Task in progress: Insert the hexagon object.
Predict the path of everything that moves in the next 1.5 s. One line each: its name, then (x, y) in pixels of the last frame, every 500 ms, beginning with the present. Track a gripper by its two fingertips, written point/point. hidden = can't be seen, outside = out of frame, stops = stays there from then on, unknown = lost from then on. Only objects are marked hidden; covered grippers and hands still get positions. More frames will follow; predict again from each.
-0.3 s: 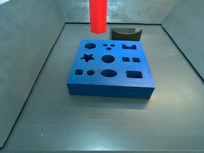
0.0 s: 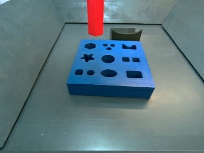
red hexagonal peg: (95, 12) (90, 20) (91, 24) (82, 29)
blue shape-sorting board: (110, 67) (110, 67) (110, 67) (106, 66)
robot gripper: outside (81, 7)/(98, 8) (83, 15)/(98, 15) (73, 24)/(87, 24)

